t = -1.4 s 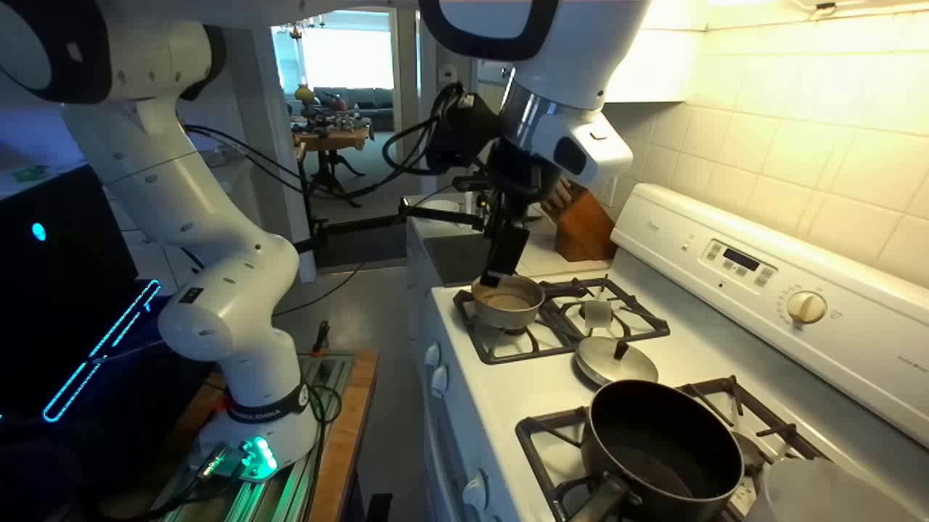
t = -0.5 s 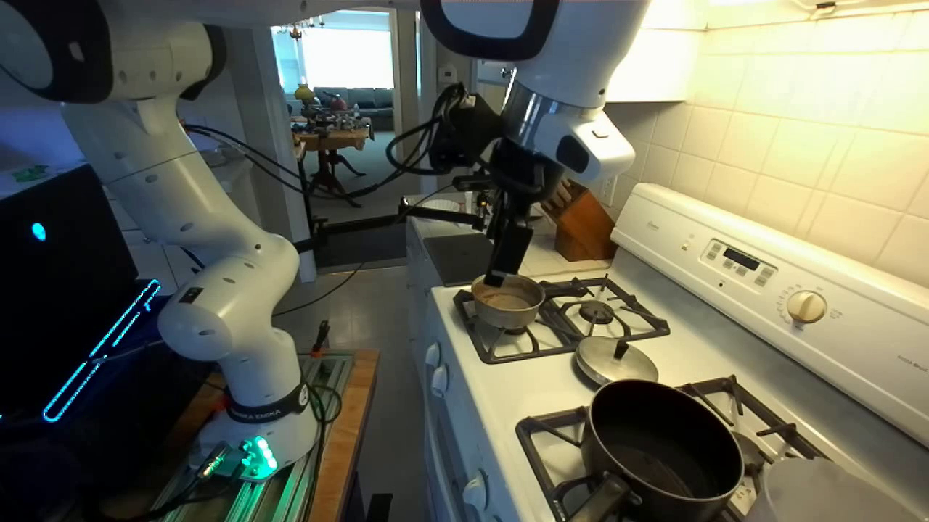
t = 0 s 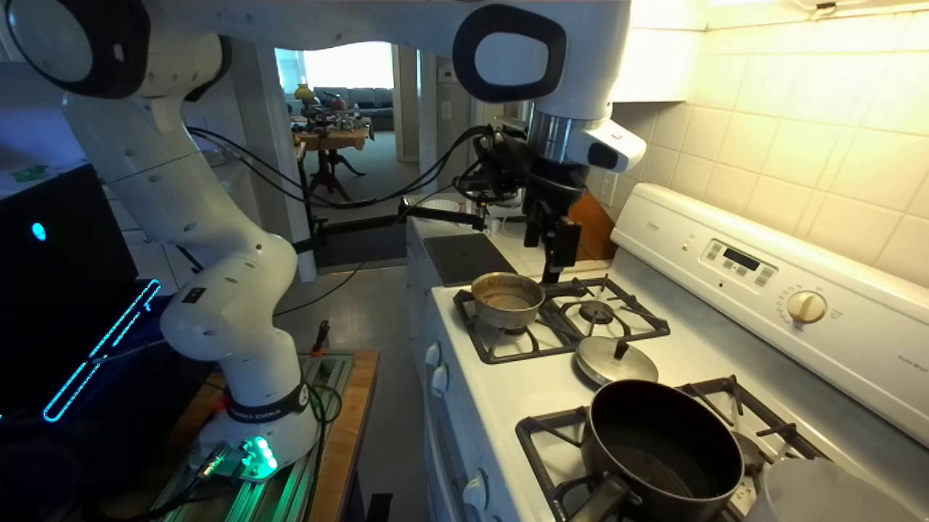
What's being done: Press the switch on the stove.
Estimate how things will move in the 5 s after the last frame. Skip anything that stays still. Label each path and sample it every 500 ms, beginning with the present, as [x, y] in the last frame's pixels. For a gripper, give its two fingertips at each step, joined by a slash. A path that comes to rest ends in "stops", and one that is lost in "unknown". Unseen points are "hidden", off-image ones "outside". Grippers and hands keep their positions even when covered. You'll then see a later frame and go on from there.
gripper: [549, 282]/[532, 249] [583, 275]/[557, 250] [603, 261]/[573, 242] [631, 248]/[597, 234] [659, 235]/[627, 221] [665, 237]/[636, 221] [666, 237]/[636, 221] [671, 243]/[648, 232] [672, 240]/[667, 238] [679, 246]/[679, 246] [684, 245]/[683, 244]

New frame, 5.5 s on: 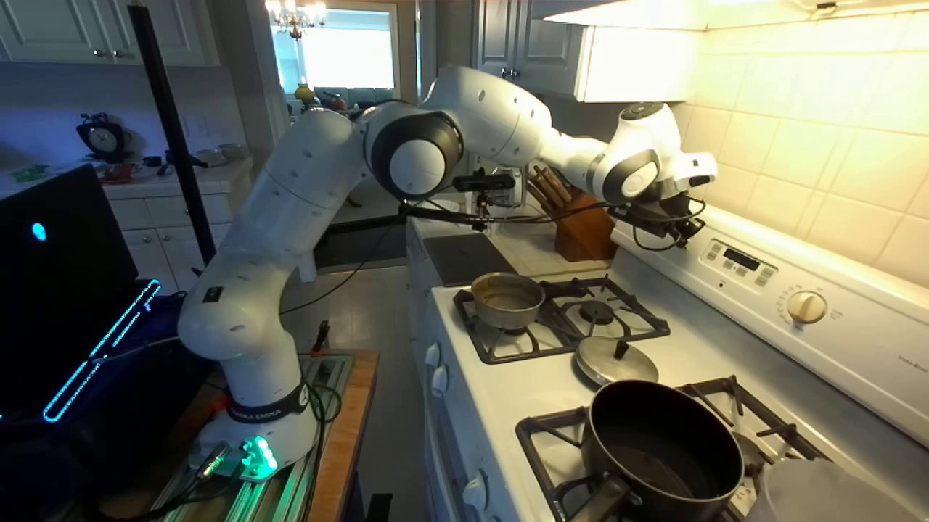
gripper: [684, 245]/[683, 245] [683, 250]/[682, 250] [678, 264]/[677, 264] [684, 247]/[683, 247] [688, 246]/[688, 246] [685, 245]/[684, 245] [683, 249]/[682, 249] stops

